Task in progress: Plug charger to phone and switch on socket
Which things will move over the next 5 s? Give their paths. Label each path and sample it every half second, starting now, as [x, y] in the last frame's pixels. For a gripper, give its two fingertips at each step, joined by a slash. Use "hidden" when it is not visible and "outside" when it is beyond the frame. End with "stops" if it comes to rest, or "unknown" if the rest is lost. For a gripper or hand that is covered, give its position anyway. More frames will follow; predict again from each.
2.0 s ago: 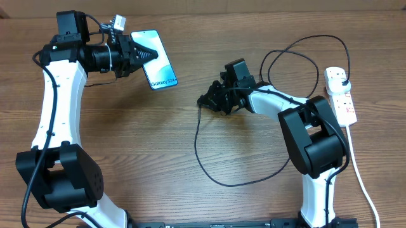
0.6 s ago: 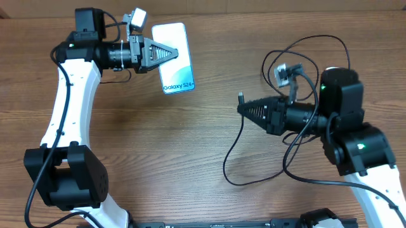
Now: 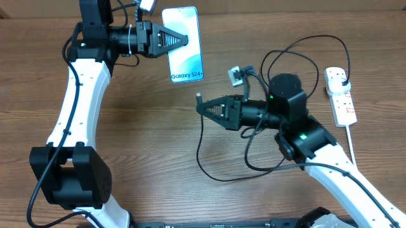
Galaxy smartphone with blue screen: [183, 44] [189, 39] [188, 32] [189, 30] [193, 32] stops
robot's left gripper: [187, 39]/[187, 39] [192, 33]/[192, 32] [191, 25]/[191, 25] [192, 24]/[192, 24] [197, 26]/[197, 25] stops
robot's right gripper: [200, 108]/[200, 108] [190, 98]/[190, 98] [194, 86]/[194, 86] stops

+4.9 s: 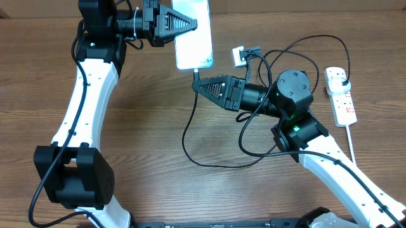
Galaxy smartphone with blue screen: [192, 32] [194, 32] [194, 31] [194, 31] [197, 32] [197, 32] [201, 32] [206, 32] [208, 32] [211, 32] [207, 40]
robot's left gripper: [196, 25]/[196, 25] [198, 25]/[197, 25] [198, 25]/[198, 24] [198, 24]/[198, 24] [200, 26]/[200, 25] [201, 26]/[201, 26] [205, 26]/[205, 26] [211, 26]/[211, 26] [213, 27]/[213, 27] [215, 26]/[215, 26] [216, 28]/[216, 28]
robot's right gripper: [196, 84]/[196, 84] [196, 84]/[196, 84] [198, 83]/[198, 83] [199, 83]/[199, 83] [199, 82]/[199, 82] [199, 82]/[199, 82] [204, 81]/[204, 81] [210, 81]/[210, 81] [211, 81]/[211, 81] [213, 81]/[213, 81] [214, 79]/[214, 80]

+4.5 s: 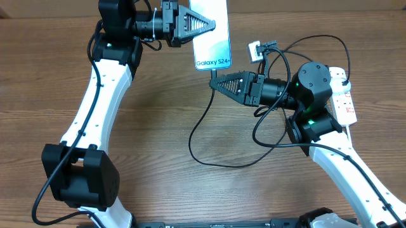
Galaxy smartphone with blue screen: [211, 32] [207, 40] [203, 49] [198, 60] [188, 77] [177, 94] [171, 102] [165, 88] [167, 91] [165, 92] [164, 98]
black charger cable: [270, 101] [268, 102] [266, 103] [265, 106] [264, 112] [262, 117] [261, 120] [257, 117] stops
robot's left gripper: [215, 26]/[215, 26] [216, 28]/[216, 28] [208, 32]/[208, 32] [203, 58]/[203, 58] [188, 75]/[188, 74] [177, 96]/[177, 96] [172, 98]/[172, 98] [168, 85]/[168, 85] [170, 87]/[170, 87] [167, 89]/[167, 89] [165, 95]/[165, 95]
robot's right gripper: [213, 81]/[213, 81] [214, 79]/[214, 80] [216, 80]/[218, 82] [218, 100]/[223, 104] [223, 113]/[232, 118] [226, 116]/[236, 121] [225, 118]/[235, 123] stops

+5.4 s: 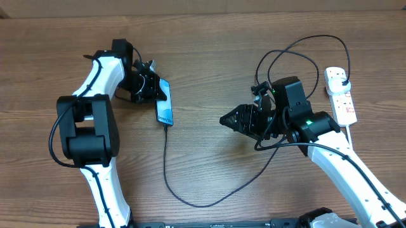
robot's left gripper: [165, 98]/[165, 98] [165, 99]/[166, 99] [163, 100]/[166, 99] [160, 101]/[165, 99] [159, 101]/[165, 99] [155, 102]/[165, 99] [155, 102]/[165, 99] [146, 92]/[159, 88] [127, 52]/[145, 50] [121, 71]/[147, 68] [115, 71]/[150, 67]
robot's right gripper: [223, 122]/[235, 127] [223, 123]/[235, 128] [224, 123]/[235, 128] [224, 123]/[236, 128] [224, 123]/[236, 128] [224, 123]/[236, 128] [224, 123]/[236, 128] [224, 123]/[236, 128] [225, 123]/[238, 128] [240, 133]/[253, 136] [287, 108]/[294, 111]

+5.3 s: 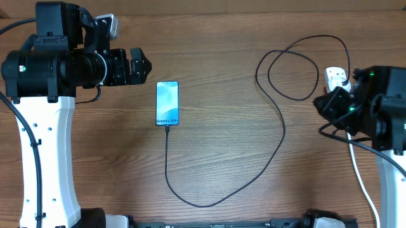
robot's right gripper: [317, 104]/[321, 107] [343, 104]/[345, 105] [358, 84]/[358, 84] [387, 81]/[387, 81] [373, 88]/[373, 88] [362, 92]/[362, 92] [357, 91]/[357, 91] [353, 94]/[353, 94] [350, 93]/[350, 93] stops

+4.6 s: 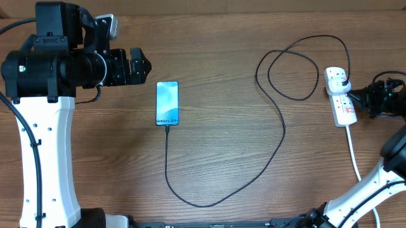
robot's right gripper: [349, 94]/[349, 94] [348, 95]/[348, 95] [348, 95]/[348, 95] [348, 96]/[348, 96] [350, 93]/[350, 93] [349, 94]/[349, 94] [349, 94]/[349, 94] [349, 94]/[349, 94] [346, 95]/[346, 95] [349, 95]/[349, 95] [391, 82]/[391, 82]

